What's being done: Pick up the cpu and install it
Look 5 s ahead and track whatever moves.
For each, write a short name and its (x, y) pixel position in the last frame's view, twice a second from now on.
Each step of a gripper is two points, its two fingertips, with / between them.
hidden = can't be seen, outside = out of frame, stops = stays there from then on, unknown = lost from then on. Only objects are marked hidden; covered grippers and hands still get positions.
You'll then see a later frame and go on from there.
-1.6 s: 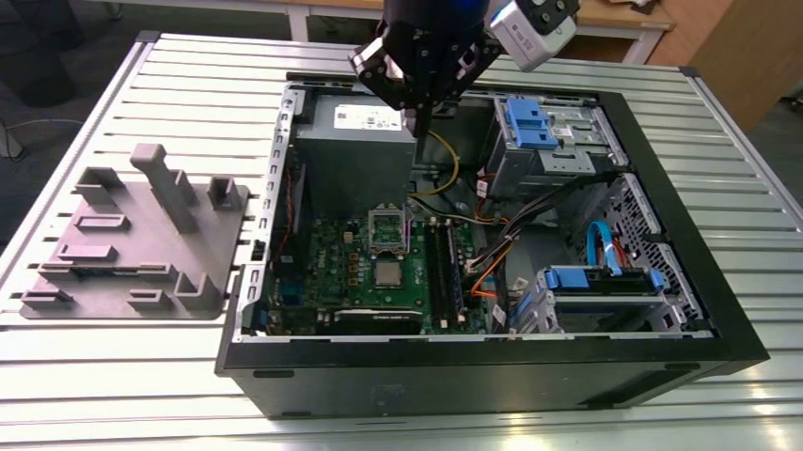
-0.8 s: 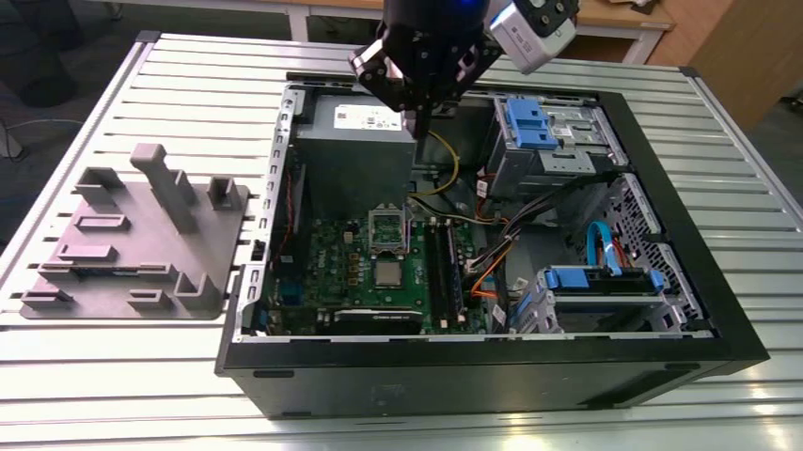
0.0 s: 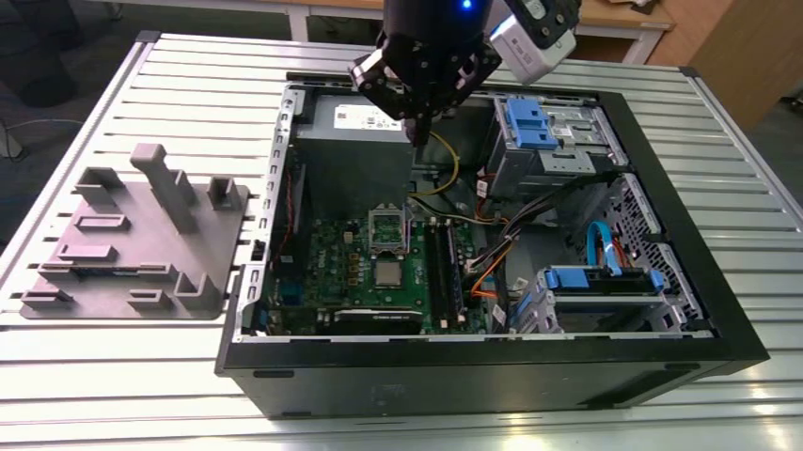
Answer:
gripper: (419, 147)/(418, 147) (418, 153)/(418, 153) (420, 158)/(420, 158) (423, 163)/(422, 163) (423, 168)/(422, 168) (422, 173)/(422, 173) (422, 176)/(421, 176) (421, 182)/(420, 182) (420, 188)/(420, 188) stops

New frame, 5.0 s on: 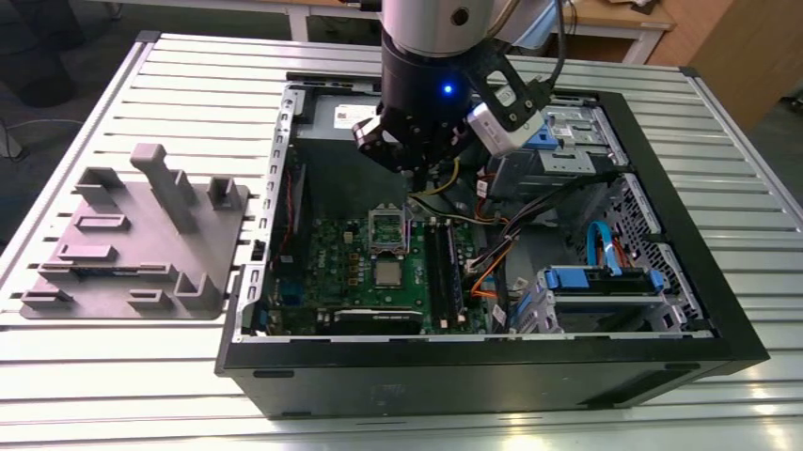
gripper: (419, 194)/(419, 194) (420, 194)/(419, 194) (421, 195)/(421, 195) (422, 200)/(422, 200) (425, 205)/(425, 205) (425, 208)/(425, 209) (425, 213)/(425, 213) stops

